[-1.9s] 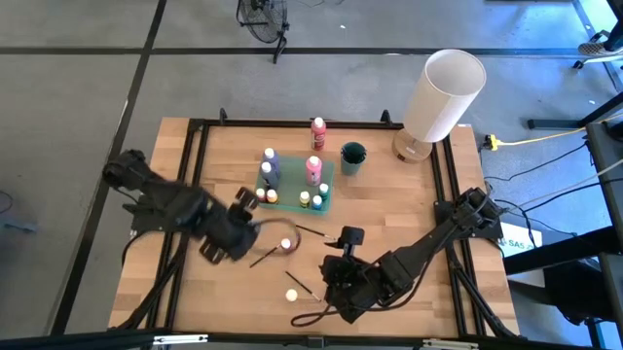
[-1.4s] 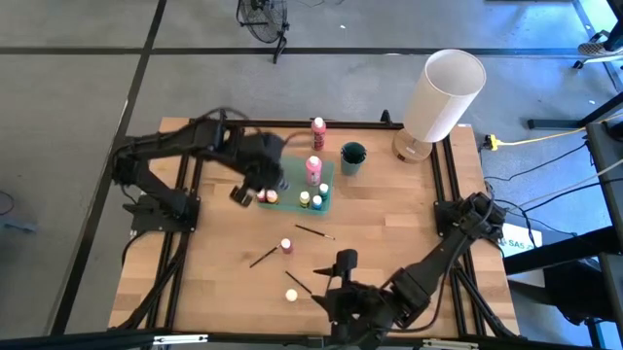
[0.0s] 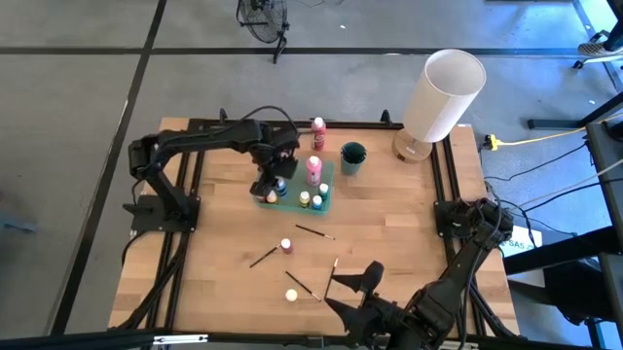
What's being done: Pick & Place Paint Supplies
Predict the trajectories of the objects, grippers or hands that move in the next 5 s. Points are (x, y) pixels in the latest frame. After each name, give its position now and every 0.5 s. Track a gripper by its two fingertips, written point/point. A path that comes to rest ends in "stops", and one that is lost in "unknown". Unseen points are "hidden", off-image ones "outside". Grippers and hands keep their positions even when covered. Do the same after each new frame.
robot's left gripper: (281, 180)/(278, 186) (280, 184)/(277, 190) (279, 184)/(276, 190) (279, 184)/(276, 191) (279, 184)/(276, 191) (280, 183)/(276, 192) (281, 182)/(276, 193) (285, 180)/(281, 191) (271, 190)/(268, 202) (240, 225)/(236, 237) (219, 207)/(217, 221)
robot's right gripper: (326, 298)/(332, 275) (326, 292)/(334, 270) (326, 292)/(334, 270) (326, 292)/(333, 270) (326, 292)/(333, 270) (326, 292)/(333, 270) (325, 291)/(333, 269) (325, 291)/(333, 269) (325, 291)/(333, 269) (341, 288)/(350, 265) (354, 275)/(364, 253)

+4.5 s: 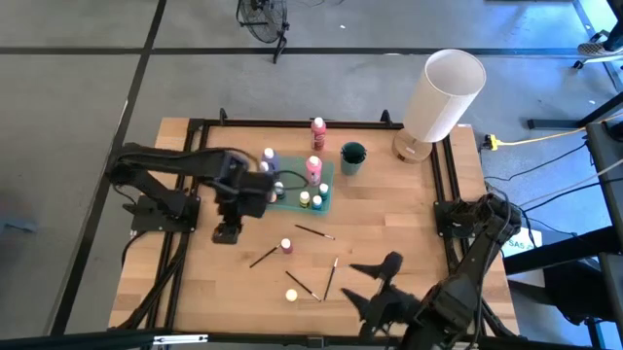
robot's left gripper: (240, 225)/(236, 237) (219, 207)/(217, 221) (210, 207)/(207, 222) (210, 206)/(207, 220) (220, 213)/(217, 226) (223, 236)/(217, 248) (221, 255)/(214, 267) (235, 242)/(230, 255) stops
robot's right gripper: (341, 288)/(350, 265) (354, 275)/(364, 253) (349, 287)/(357, 264) (345, 284)/(353, 264) (344, 258)/(351, 239) (337, 256)/(342, 239) (335, 236)/(342, 220) (333, 241)/(339, 226) (333, 244)/(338, 228) (333, 242)/(336, 231) (334, 239)/(335, 235)

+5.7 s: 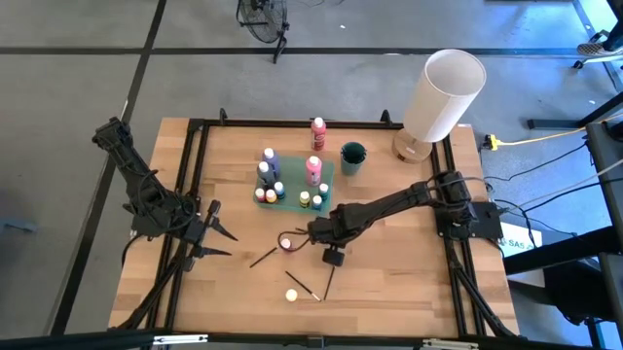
thin black paintbrush: (315, 234) (318, 240) (320, 228) (302, 225) (283, 220) (277, 221) (277, 221) (277, 222) (276, 223) (270, 228) (259, 243)
robot's left gripper: (237, 242)/(232, 254) (237, 242)/(232, 254) (237, 242)/(232, 255) (255, 228)/(255, 237) (274, 229)/(275, 233) (282, 210)/(283, 215) (280, 217)/(281, 222) (280, 219)/(281, 221) (278, 220)/(278, 220) (275, 218)/(275, 219) (266, 235)/(266, 236)
robot's right gripper: (336, 242)/(336, 242) (347, 248)/(347, 247) (348, 239)/(348, 239) (326, 240)/(326, 240) (304, 234)/(304, 234) (301, 237)/(301, 237) (302, 237)/(302, 237) (302, 237)/(302, 237) (299, 238)/(300, 237) (303, 258)/(304, 252) (301, 285)/(300, 267)

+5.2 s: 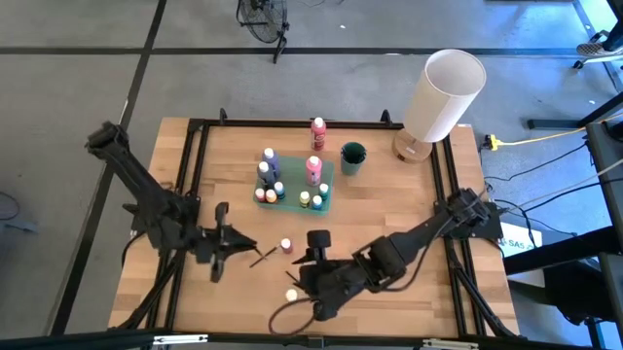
thin black paintbrush: (255, 249) (243, 253) (244, 252) (248, 255) (251, 255) (253, 256) (253, 256) (253, 256) (253, 257) (259, 260) (269, 263)
robot's left gripper: (258, 244)/(258, 245) (249, 248)/(248, 249) (250, 255)/(250, 256) (250, 259)/(250, 260) (258, 258)/(258, 259) (258, 258)/(257, 259) (257, 260)/(257, 261) (257, 259)/(257, 260) (257, 260)/(257, 261) (260, 258)/(257, 262) (269, 244)/(262, 256)
robot's right gripper: (294, 283)/(293, 264) (277, 269)/(279, 249) (267, 260)/(270, 240) (254, 270)/(254, 248) (250, 272)/(249, 251) (248, 271)/(246, 255) (247, 267)/(245, 255) (246, 266)/(244, 258) (245, 263)/(245, 261) (246, 262)/(246, 261) (268, 264)/(268, 264)

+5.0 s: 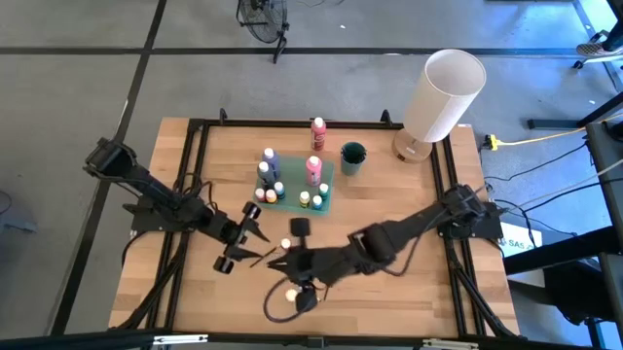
thin black paintbrush: (269, 263) (302, 240) (335, 216) (368, 193) (374, 166) (378, 150) hidden hidden hidden hidden hidden
robot's left gripper: (269, 244)/(262, 256) (277, 222)/(274, 238) (266, 202)/(267, 217) (263, 203)/(263, 218) (262, 201)/(263, 216) (261, 200)/(261, 215) (261, 205)/(260, 220) stops
robot's right gripper: (268, 264)/(268, 264) (351, 245)/(351, 245) (367, 245)/(367, 244) (369, 189)/(369, 189) (375, 165)/(375, 165) (378, 131)/(378, 131) (346, 109)/(346, 109) (349, 132)/(349, 132) (350, 139)/(350, 139) (347, 141)/(350, 140) (334, 145)/(347, 139)

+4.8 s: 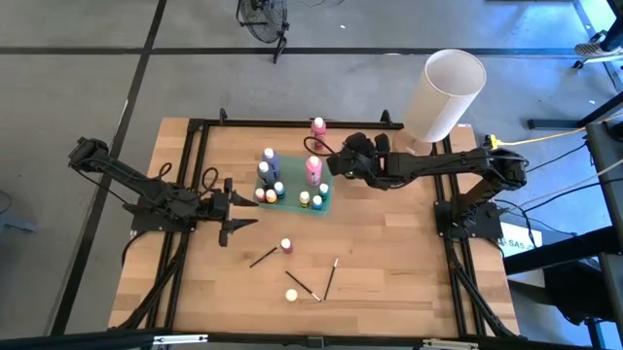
robot's left gripper: (259, 206)/(258, 220) (257, 214)/(254, 229) (253, 233)/(245, 248) (277, 242)/(270, 255) (284, 236)/(280, 250) (285, 236)/(281, 249) (286, 236)/(283, 249) (288, 238)/(285, 251) stops
robot's right gripper: (344, 143)/(352, 139) (304, 173)/(313, 158) (309, 272)/(307, 249) (318, 257)/(325, 236) (323, 261)/(331, 240) stops

